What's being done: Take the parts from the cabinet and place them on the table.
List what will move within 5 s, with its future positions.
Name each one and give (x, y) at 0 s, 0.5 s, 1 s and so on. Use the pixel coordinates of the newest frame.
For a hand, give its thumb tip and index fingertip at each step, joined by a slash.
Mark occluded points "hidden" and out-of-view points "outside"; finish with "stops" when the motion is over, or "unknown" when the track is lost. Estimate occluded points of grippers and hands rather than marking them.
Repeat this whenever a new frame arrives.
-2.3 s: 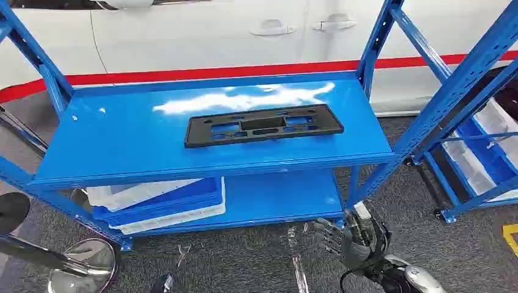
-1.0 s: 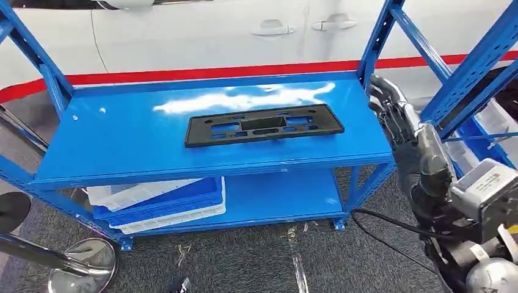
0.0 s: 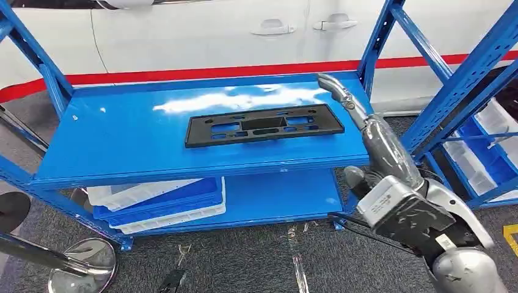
black license plate holder: (264, 125) (265, 125) (266, 125) (266, 125) (266, 125) (266, 125) (266, 125) (266, 125) (267, 126) (260, 129) (249, 134)
right robot hand: (350, 170)/(318, 76) (322, 164)/(295, 89) (294, 158)/(272, 102) (271, 151)/(255, 109) (267, 134)/(260, 98) (262, 137)/(255, 101) (258, 139)/(250, 105) (254, 141)/(246, 108) (254, 142)/(246, 110) (256, 141)/(248, 109) (260, 143)/(253, 111)

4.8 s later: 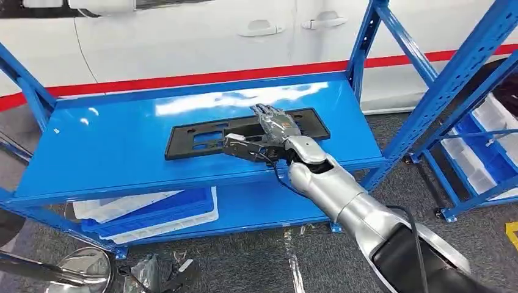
black license plate holder: (248, 134) (252, 135) (256, 136) (260, 137) (261, 137) (261, 137) (262, 138) (261, 137) (263, 143) (257, 141) (243, 109)
right robot hand: (259, 140)/(252, 108) (261, 148)/(254, 117) (262, 156)/(257, 125) (264, 163)/(260, 134) (262, 162)/(257, 132) (261, 160)/(254, 130) (259, 159)/(252, 128) (261, 154)/(253, 136) (259, 153)/(252, 138) (255, 150)/(248, 134) (242, 118)/(235, 102)
left robot hand: (173, 282)/(152, 257) (166, 285)/(145, 266) (159, 289)/(138, 275) (152, 292)/(131, 284) (153, 292)/(132, 282) (153, 292)/(132, 281) (154, 291)/(133, 279) (155, 291)/(134, 278) (156, 289)/(135, 276) (157, 288)/(136, 275) (153, 290)/(132, 276)

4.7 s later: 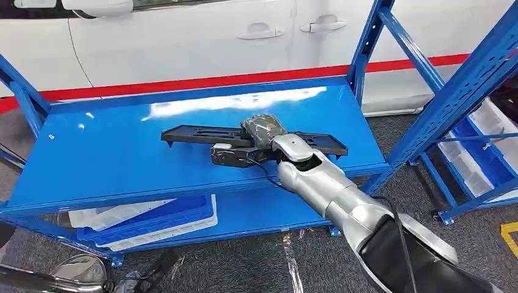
black license plate holder: (255, 140) (235, 89) (223, 62) (209, 62) (195, 62) (178, 63) (142, 71) (107, 79) (80, 86) (107, 95) (86, 99)
right robot hand: (253, 148)/(246, 133) (235, 99)/(227, 82) (229, 81)/(217, 55) (223, 83)/(209, 56) (217, 86)/(201, 56) (205, 89)/(188, 59) (173, 99)/(153, 68) (140, 109)/(118, 77) (114, 117)/(91, 84) (140, 121)/(118, 91) (123, 126)/(99, 94)
left robot hand: (157, 288)/(136, 274) (150, 291)/(129, 278) (146, 287)/(125, 274) (152, 287)/(130, 271) (158, 286)/(136, 269) (163, 286)/(141, 266) outside outside outside outside outside

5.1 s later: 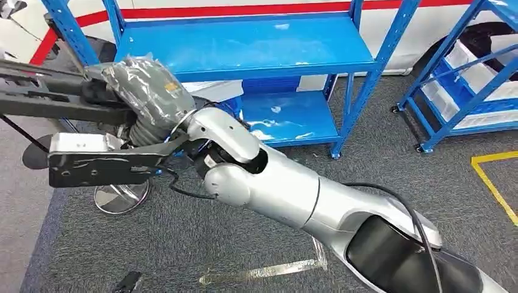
black license plate holder: (77, 99) (66, 106) (80, 103) (73, 103) (119, 68) (157, 38) (164, 25) (166, 14) (120, 33) (94, 44) (91, 50)
right robot hand: (115, 126)/(91, 94) (107, 135)/(81, 103) (114, 129)/(94, 99) (108, 128)/(87, 99) (150, 96)/(131, 66) (186, 67)/(169, 35) (194, 54)/(177, 21) (196, 44)/(179, 10) (152, 63)/(133, 30) (128, 77)/(108, 43) (125, 82)/(105, 50)
left robot hand: outside outside (194, 277)/(177, 254) (202, 278)/(185, 255) outside outside outside outside (203, 287)/(181, 273) stops

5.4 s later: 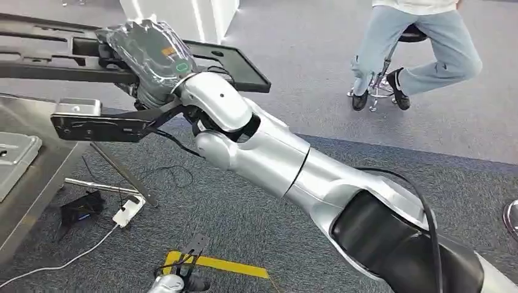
black license plate holder: (91, 55) (109, 66) (140, 84) (148, 94) (152, 106) (155, 117) (157, 118) (164, 114) (198, 95) (231, 75) (285, 73)
right robot hand: (125, 86)/(105, 54) (141, 94)/(123, 64) (172, 105)/(149, 80) (176, 113)/(146, 90) (175, 122)/(143, 104) (175, 130)/(141, 116) (175, 130)/(141, 117) (180, 127)/(148, 113) (205, 109)/(181, 93) (230, 91)/(214, 73) (278, 84)/(268, 65)
left robot hand: (208, 286)/(185, 270) (211, 285)/(189, 270) (219, 291)/(193, 274) (213, 289)/(189, 274) outside outside (199, 280)/(176, 271) (206, 282)/(183, 268) outside outside outside

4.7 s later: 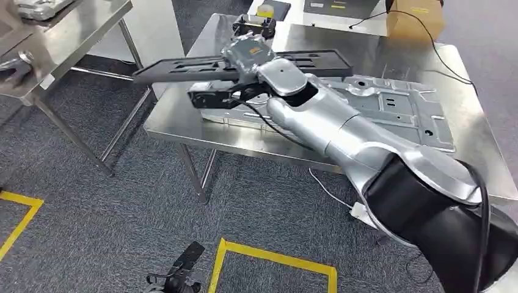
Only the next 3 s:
black license plate holder: (244, 67) (312, 76) (321, 80) (321, 80) (321, 80) (321, 82) (327, 85)
right robot hand: (240, 84)/(227, 65) (304, 83)/(295, 65) (312, 87)/(303, 68) (312, 87)/(303, 68) (312, 87)/(303, 68) (312, 89)/(303, 70) (318, 92)/(309, 72)

